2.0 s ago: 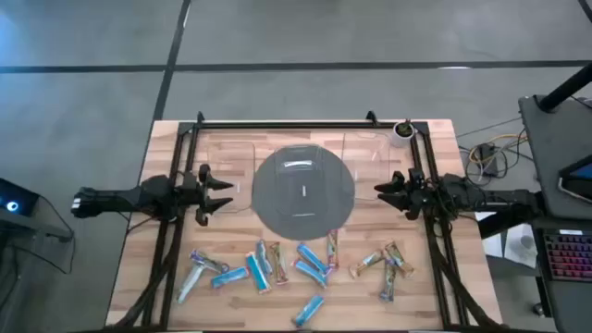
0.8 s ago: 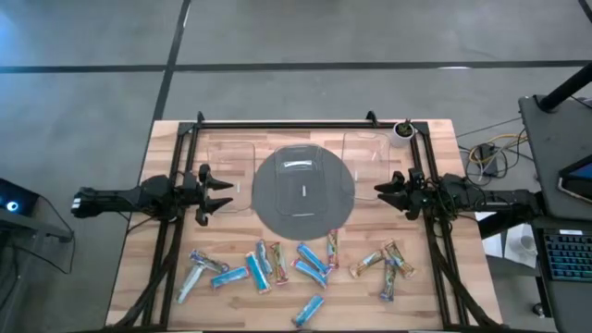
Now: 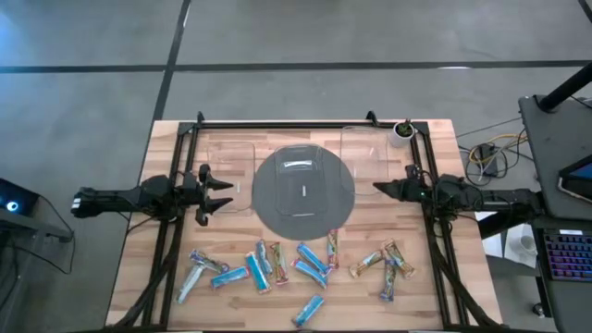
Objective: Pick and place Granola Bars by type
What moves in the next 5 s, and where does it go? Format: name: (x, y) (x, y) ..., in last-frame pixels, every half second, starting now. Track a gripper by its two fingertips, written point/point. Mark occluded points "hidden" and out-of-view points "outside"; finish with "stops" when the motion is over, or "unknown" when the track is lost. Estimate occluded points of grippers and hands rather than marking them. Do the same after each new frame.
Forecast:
brown granola bar: (399, 259) (399, 259) (399, 259) (399, 259) (397, 252) (388, 217) (379, 181) (369, 159) (363, 157) stops
robot's right gripper: (375, 184)/(373, 184) (388, 181)/(382, 181) (395, 242)/(402, 237) (402, 258)/(411, 249) (393, 258)/(406, 247) (393, 258)/(397, 255) (365, 203)/(367, 202) (370, 154)/(378, 152) (364, 218)/(369, 207) (400, 276)/(398, 261) (395, 289)/(387, 277)

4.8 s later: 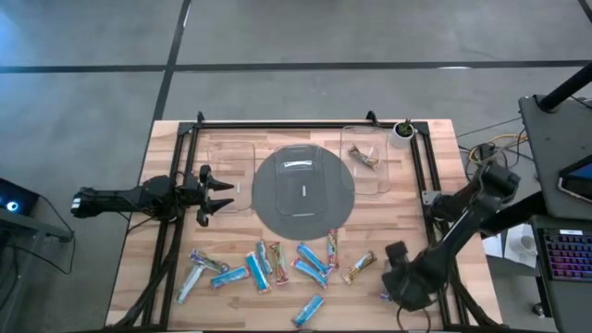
blue and purple granola bar: (388, 279) (378, 273) (368, 266) (346, 240) (308, 187) (301, 176) stops
robot's left gripper: (235, 189)/(235, 200) (235, 189)/(235, 200) (235, 189)/(235, 200) (235, 189)/(235, 200) (235, 189)/(235, 201) (235, 189)/(235, 201) (233, 180)/(235, 192) (231, 177)/(229, 184) (207, 144)/(202, 144) (226, 171)/(220, 172) (228, 219)/(231, 226)
robot's right gripper: (400, 286)/(394, 272) (395, 287)/(385, 276) (386, 279)/(385, 277) (320, 217)/(320, 216) (304, 188)/(309, 182) (330, 210)/(333, 201) (349, 188)/(353, 181) (344, 188)/(348, 181) (324, 182)/(328, 176) (323, 194)/(327, 188) (329, 195)/(333, 188)

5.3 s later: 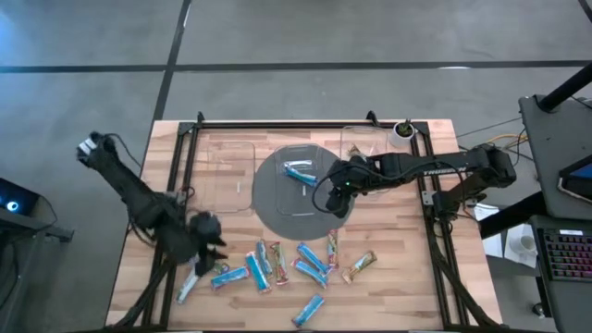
blue granola bar: (229, 277) (229, 277) (229, 277) (226, 237) (222, 196) (230, 186) (236, 190) stops
robot's left gripper: (225, 247)/(227, 257) (229, 273)/(231, 284) (231, 272)/(233, 282) (230, 279)/(230, 281) (229, 189)/(230, 189) (222, 178)/(227, 179) (247, 201)/(250, 204) (230, 240)/(232, 243) (217, 268)/(218, 272) (218, 271)/(218, 275) (217, 266)/(217, 270)

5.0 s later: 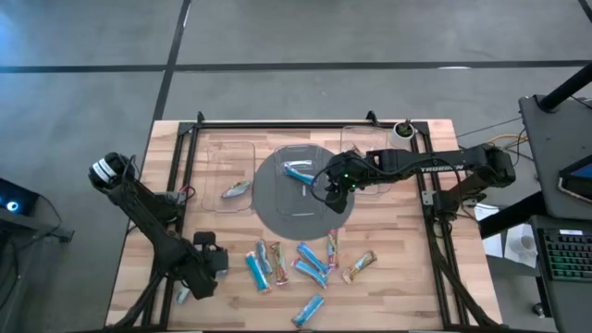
purple-ended granola bar: (209, 262) hidden hidden (209, 264) hidden (209, 263) (216, 260) (241, 235) (274, 196) (295, 181) (299, 202)
robot's left gripper: (217, 266)/(217, 270) (237, 264)/(238, 268) (225, 265)/(224, 275) (215, 261)/(213, 270) (213, 263)/(210, 272) (212, 264)/(209, 273) (221, 262)/(221, 266) (247, 241)/(248, 243) (282, 159)/(284, 159) (298, 165)/(302, 166) (293, 189)/(295, 194)
robot's right gripper: (326, 189)/(329, 183) (326, 187)/(329, 181) (327, 186)/(330, 180) (330, 188)/(333, 183) (331, 190)/(334, 184) (331, 188)/(334, 183) (316, 179)/(319, 174) (325, 161)/(328, 155) (332, 161)/(335, 156) (337, 161)/(341, 156) (338, 160)/(342, 155)

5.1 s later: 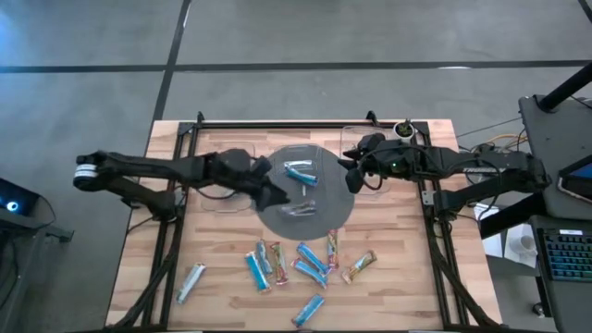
silver-blue and brown granola bar: (191, 283) (191, 283) (191, 283) (191, 283) (191, 283) (194, 281) (212, 264) (229, 220) (221, 161) (268, 165) (299, 166)
robot's left gripper: (286, 193)/(288, 199) (223, 232)/(228, 241) (193, 259)/(202, 266) (185, 269)/(194, 277) (189, 273)/(198, 280) (190, 273)/(198, 280) (223, 269)/(226, 271) (227, 200)/(226, 200) (221, 157)/(223, 157) (274, 157)/(276, 158) (301, 157)/(302, 158)
robot's right gripper: (339, 161)/(343, 155) (340, 163)/(344, 158) (340, 163)/(344, 157) (340, 163)/(344, 158) (340, 165)/(344, 160) (340, 165)/(344, 159) (340, 165)/(344, 160) (340, 165)/(344, 160) (340, 165)/(344, 160) (340, 163)/(344, 158) (323, 172)/(327, 166)

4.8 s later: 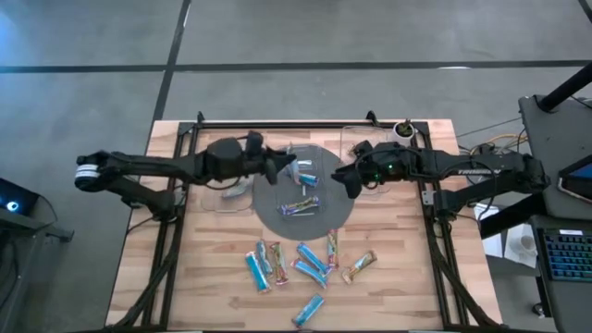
silver-blue and brown granola bar: (293, 164) (308, 170) (312, 169) (315, 167) (319, 165) (321, 161) (343, 160) (370, 161) (362, 165) stops
robot's left gripper: (295, 155)/(296, 156) (309, 157)/(310, 159) (322, 161)/(323, 162) (315, 157)/(316, 159) (312, 155)/(314, 157) (311, 155)/(313, 157) (304, 162)/(310, 168) (275, 181)/(283, 189) (254, 208)/(257, 219) (242, 226)/(243, 238) (240, 226)/(242, 237)
robot's right gripper: (331, 175)/(335, 171) (314, 176)/(319, 167) (311, 177)/(316, 170) (315, 171)/(316, 169) (317, 167)/(318, 166) (318, 163)/(319, 162) (340, 156)/(342, 155) (367, 159)/(372, 157) (357, 174)/(363, 165) (372, 223)/(372, 211) (378, 254)/(373, 242)

